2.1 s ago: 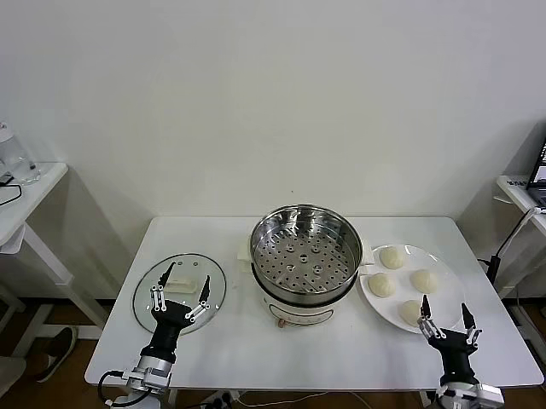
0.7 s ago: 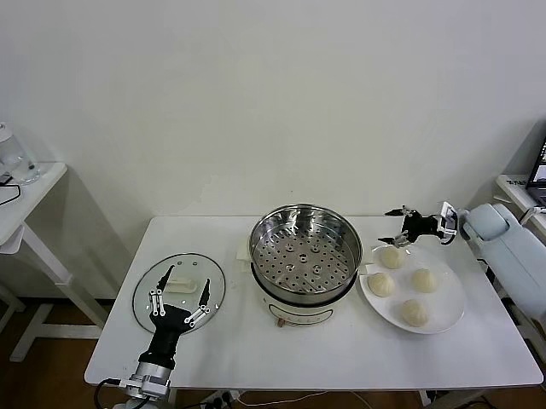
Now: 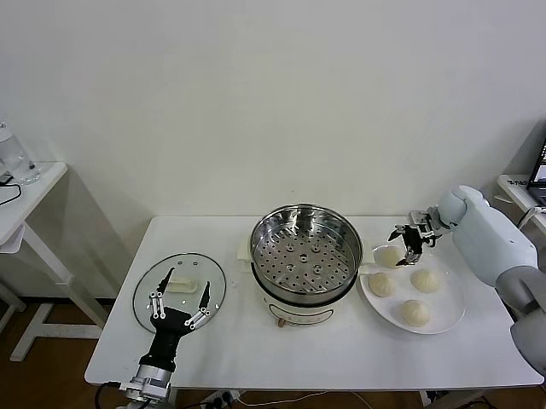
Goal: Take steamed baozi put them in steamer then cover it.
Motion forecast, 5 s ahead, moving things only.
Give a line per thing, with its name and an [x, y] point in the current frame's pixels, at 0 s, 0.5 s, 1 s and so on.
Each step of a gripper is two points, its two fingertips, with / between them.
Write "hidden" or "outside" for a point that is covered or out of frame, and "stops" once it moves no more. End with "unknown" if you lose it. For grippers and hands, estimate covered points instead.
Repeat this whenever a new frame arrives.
white baozi: [392, 257] [392, 257] [390, 255] [378, 221] [342, 207] [315, 222] [306, 229] [298, 236] stops
right gripper: [397, 264]/[388, 240] [398, 269]/[392, 245] [397, 263]/[390, 243] [387, 228]/[374, 209] [354, 211]/[334, 196] [330, 221]/[305, 209] [329, 223]/[299, 208] [327, 225]/[293, 207] [384, 241]/[363, 216] [394, 275]/[380, 248] [390, 291]/[379, 266]

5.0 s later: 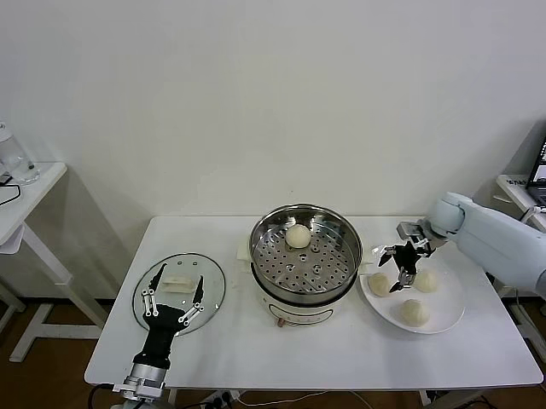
white baozi: [381, 285] [381, 282] [381, 277] [374, 234] [333, 220] [289, 239] [275, 253] [274, 260] stops
left gripper: [165, 263]/[202, 275] [167, 263]/[203, 275] [169, 262]/[206, 273] [171, 258]/[208, 271] [170, 253]/[207, 267] [165, 247]/[203, 261] [162, 244]/[201, 258] [161, 242]/[200, 256] [168, 247]/[206, 262] [175, 253]/[213, 268] [177, 256]/[215, 271]
right gripper: [390, 291]/[379, 266] [387, 292]/[377, 268] [386, 287]/[377, 265] [382, 245]/[369, 222] [341, 231]/[326, 209] [297, 249]/[283, 227] [286, 260]/[271, 237] [290, 262]/[273, 238] [358, 258]/[332, 231] [428, 290]/[407, 261] [434, 316]/[416, 287]

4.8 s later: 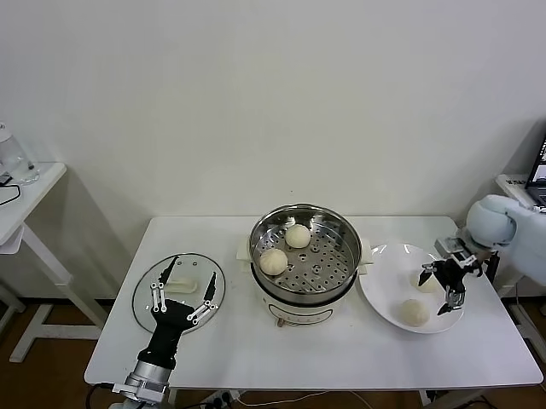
white baozi: [415, 313] [414, 312] [414, 311] [389, 295] [358, 274] [327, 254] [317, 268] [309, 279] stops
left gripper: [177, 256]/[215, 271] [177, 256]/[214, 272] [176, 256]/[213, 273] [174, 254]/[212, 270] [171, 250]/[209, 266] [168, 247]/[207, 262] [167, 247]/[206, 262] [166, 247]/[205, 262] [168, 247]/[207, 262] [168, 249]/[206, 265] [167, 252]/[206, 267]
right gripper: [438, 314]/[419, 285] [429, 319]/[412, 291] [420, 323]/[406, 298] [397, 305]/[378, 284] [370, 281]/[345, 266] [343, 257]/[311, 248] [333, 267]/[301, 265] [328, 271]/[295, 272] [341, 252]/[307, 238] [391, 257]/[367, 236] [437, 268]/[425, 241]

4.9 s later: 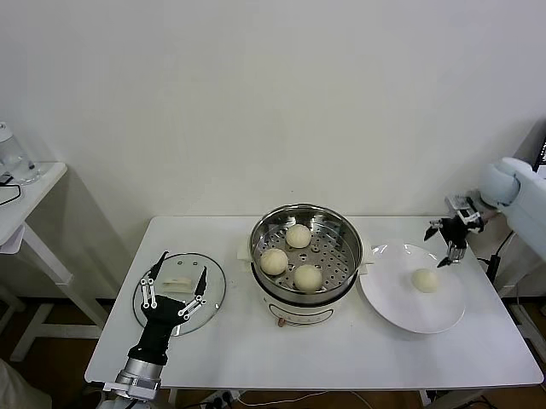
white baozi: [424, 280] [425, 279] [426, 277] [427, 275] [395, 236] [360, 216] [338, 231] [331, 245] [330, 249] stops
left gripper: [167, 251]/[206, 267] [167, 253]/[205, 268] [166, 255]/[204, 270] [165, 256]/[204, 271] [166, 252]/[204, 267] [166, 248]/[205, 263] [164, 248]/[203, 262] [162, 247]/[201, 261] [157, 243]/[197, 256] [152, 238]/[192, 251] [151, 241]/[187, 254]
right gripper: [438, 267]/[425, 239] [434, 274]/[424, 248] [431, 280]/[423, 256] [427, 287]/[421, 264] [398, 248]/[389, 225] [366, 229]/[353, 205] [343, 243]/[330, 220] [336, 256]/[323, 233] [329, 245]/[314, 218] [322, 228]/[304, 194] [331, 221]/[320, 189]

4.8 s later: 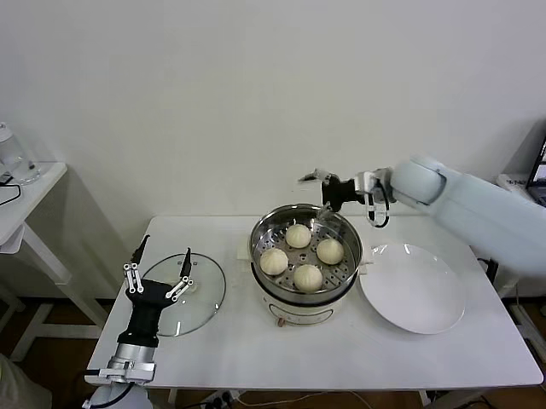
glass lid with cream handle: [179, 294] [179, 294] [179, 294] [179, 294] [179, 294] [179, 294] [179, 294] [179, 294] [174, 291] [165, 279] [174, 241]
left gripper: [148, 235]/[189, 248] [154, 249]/[184, 263] [159, 262]/[178, 278] [164, 272]/[174, 290] [168, 269]/[176, 286] [171, 264]/[177, 283] [174, 260]/[177, 282] [174, 263]/[175, 277] [170, 264]/[169, 275] [160, 254]/[160, 265] [164, 213]/[164, 225]
right gripper: [317, 218]/[299, 181] [351, 226]/[352, 201] [385, 233]/[405, 222] [412, 242]/[448, 241] [409, 252]/[446, 253] [408, 255]/[444, 255] [409, 253]/[444, 253] [411, 249]/[447, 249] [412, 246]/[449, 246] [413, 245]/[450, 245] [415, 248]/[452, 249]

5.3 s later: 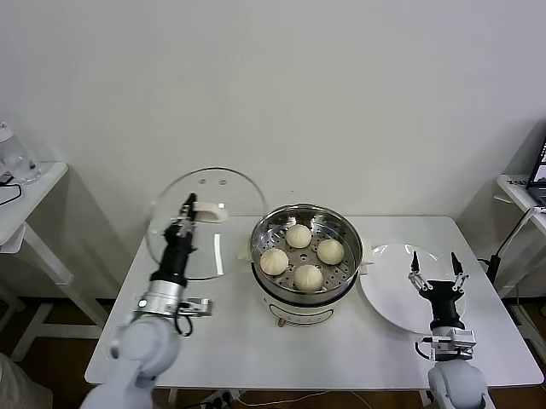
glass lid with cream handle: [206, 223] [258, 230] [300, 237] [305, 243] [306, 248] stops
left gripper: [194, 193]/[194, 206] [248, 198]/[248, 210] [292, 203]/[292, 215] [298, 209]/[298, 221] [302, 214]/[302, 226] [303, 216]/[303, 228] [302, 217]/[302, 230] [301, 215]/[301, 233] [292, 212]/[294, 234] [261, 217]/[271, 237] [217, 234]/[238, 249]
right gripper: [415, 251]/[453, 251] [413, 253]/[450, 255] [411, 255]/[447, 258] [411, 254]/[446, 256] [410, 254]/[446, 256] [410, 254]/[446, 255] [410, 253]/[446, 254] [410, 252]/[446, 254] [408, 253]/[444, 255] [408, 257]/[443, 259] [407, 263]/[443, 266]

